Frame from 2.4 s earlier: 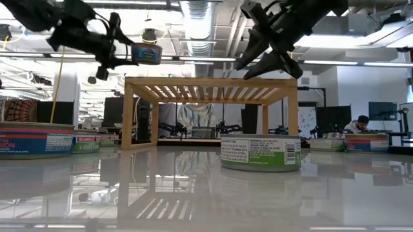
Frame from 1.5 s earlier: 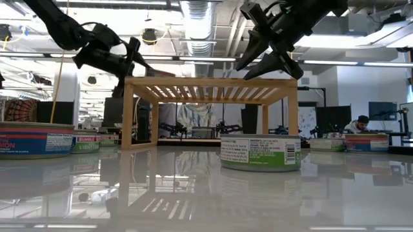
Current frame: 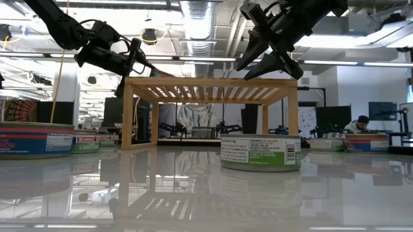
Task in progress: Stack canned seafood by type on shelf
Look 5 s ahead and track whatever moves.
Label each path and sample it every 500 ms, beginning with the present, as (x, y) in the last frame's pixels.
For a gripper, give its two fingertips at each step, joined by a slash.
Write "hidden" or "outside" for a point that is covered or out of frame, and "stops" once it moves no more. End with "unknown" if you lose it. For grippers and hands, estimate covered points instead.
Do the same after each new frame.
robot's left gripper: (153, 88)/(159, 73) (152, 91)/(158, 76) (152, 90)/(158, 75) (152, 90)/(158, 76) (148, 91)/(154, 77) (136, 87)/(144, 75) (126, 64)/(135, 50) (131, 56)/(143, 38) (152, 63)/(168, 36) (177, 96)/(196, 56) (199, 120)/(227, 71)
robot's right gripper: (237, 69)/(245, 78) (237, 70)/(245, 78) (237, 70)/(245, 78) (237, 70)/(245, 78) (237, 70)/(245, 78) (241, 73)/(249, 82) (249, 80)/(257, 87) (265, 83)/(273, 91) (289, 84)/(294, 92) (283, 92)/(288, 102) (276, 127)/(277, 127)

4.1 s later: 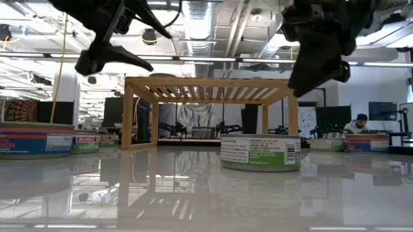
robot's left gripper: (157, 69)/(173, 40) (181, 100)/(201, 56) (203, 128)/(232, 80) (221, 147)/(249, 106) (226, 150)/(251, 116) (233, 119)/(256, 80) (243, 101)/(274, 52) (221, 129)/(254, 91) (212, 124)/(240, 95) (151, 90)/(172, 71) (107, 86)/(123, 70)
robot's right gripper: (293, 88)/(298, 97) (282, 95)/(287, 104) (272, 131)/(273, 132) (267, 136)/(268, 137) (295, 150)/(296, 151) (323, 134)/(324, 135) (274, 132)/(274, 133) (265, 126)/(265, 126) (293, 125)/(293, 127) (303, 72)/(303, 73) (242, 138)/(243, 139)

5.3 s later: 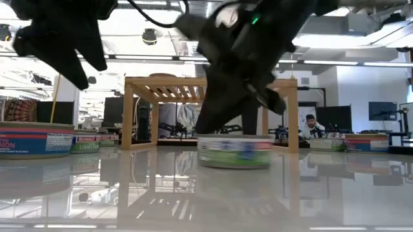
robot's left gripper: (85, 85)/(101, 68) (82, 83)/(99, 65) (100, 81)/(123, 60) (164, 99)/(187, 69) (179, 140)/(206, 119) (172, 145)/(192, 134) (181, 142)/(203, 127) (190, 138)/(214, 121) (192, 143)/(215, 130) (201, 151)/(226, 138) (216, 129)/(240, 110)
robot's right gripper: (202, 129)/(203, 130) (220, 91)/(221, 91) (298, 89)/(299, 89) (248, 108)/(249, 109) (245, 109)/(246, 109) (252, 115)/(253, 116) (307, 99)/(307, 99) (258, 107)/(258, 108) (261, 133)/(261, 133) (271, 135)/(271, 136) (283, 114)/(283, 115)

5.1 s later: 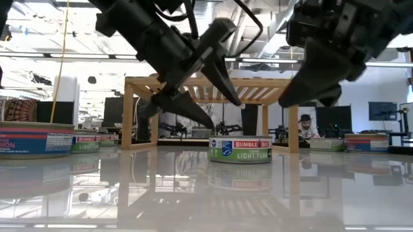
green and white tuna can: (240, 150) (240, 150) (240, 150) (234, 150) (227, 150) (225, 147) (228, 140) (231, 132) (226, 140) (221, 148) (219, 151)
robot's left gripper: (214, 124)/(238, 104) (187, 128)/(214, 108) (187, 128)/(214, 109) (188, 127)/(215, 109) (188, 128)/(214, 109) (178, 131)/(208, 109) (187, 138)/(216, 107) (187, 138)/(215, 105) (211, 123)/(232, 91) (220, 115)/(239, 84) (221, 108)/(240, 76)
robot's right gripper: (281, 103)/(281, 104) (271, 130)/(278, 137) (264, 131)/(278, 146) (261, 130)/(268, 138) (253, 148)/(260, 156) (253, 148)/(259, 156) (256, 151)/(258, 155) (260, 156)/(262, 158) (261, 157)/(263, 158) (258, 141)/(259, 142) (262, 134)/(264, 136)

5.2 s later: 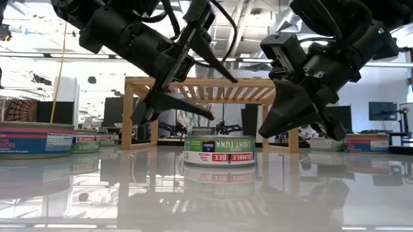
green and white tuna can: (219, 151) (217, 151) (215, 151) (215, 151) (215, 151) (215, 151) (215, 151) (213, 151) (217, 152) (228, 153) (230, 154)
robot's left gripper: (214, 116)/(234, 84) (192, 131)/(215, 98) (156, 108)/(171, 83) (146, 113)/(159, 90) (148, 113)/(166, 89) (172, 133)/(196, 107) (173, 133)/(198, 107) (173, 133)/(197, 108) (172, 134)/(197, 109) (170, 134)/(196, 108) (175, 127)/(201, 96)
robot's right gripper: (262, 134)/(264, 136) (265, 126)/(265, 127) (259, 88)/(260, 88) (264, 107)/(267, 109) (265, 107)/(268, 109) (271, 111)/(275, 113) (264, 115)/(271, 120) (241, 136)/(266, 151) (243, 142)/(257, 150) (249, 145)/(250, 146) (253, 151)/(253, 151)

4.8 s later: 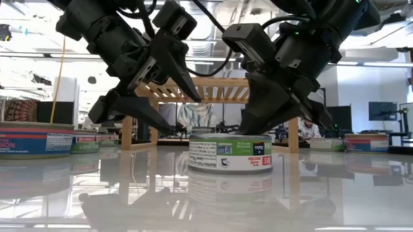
green and white tuna can: (230, 153) (228, 154) (226, 154) (226, 154) (223, 151) (222, 148) (234, 156) (231, 156) (228, 157) (221, 150) (218, 123)
robot's left gripper: (173, 130)/(199, 101) (172, 127)/(199, 96) (171, 128)/(197, 96) (170, 128)/(197, 97) (170, 128)/(197, 96) (168, 127)/(195, 95) (166, 122)/(194, 88) (156, 96)/(178, 57) (146, 90)/(164, 47) (118, 99)/(126, 54) (140, 159)/(149, 132)
robot's right gripper: (249, 146)/(251, 147) (264, 178)/(265, 179) (257, 110)/(261, 114) (238, 116)/(256, 132) (235, 141)/(251, 155) (251, 159)/(253, 160) (263, 163)/(264, 164) (254, 116)/(261, 123) (244, 133)/(262, 150) (249, 173)/(252, 175) (249, 180)/(249, 180)

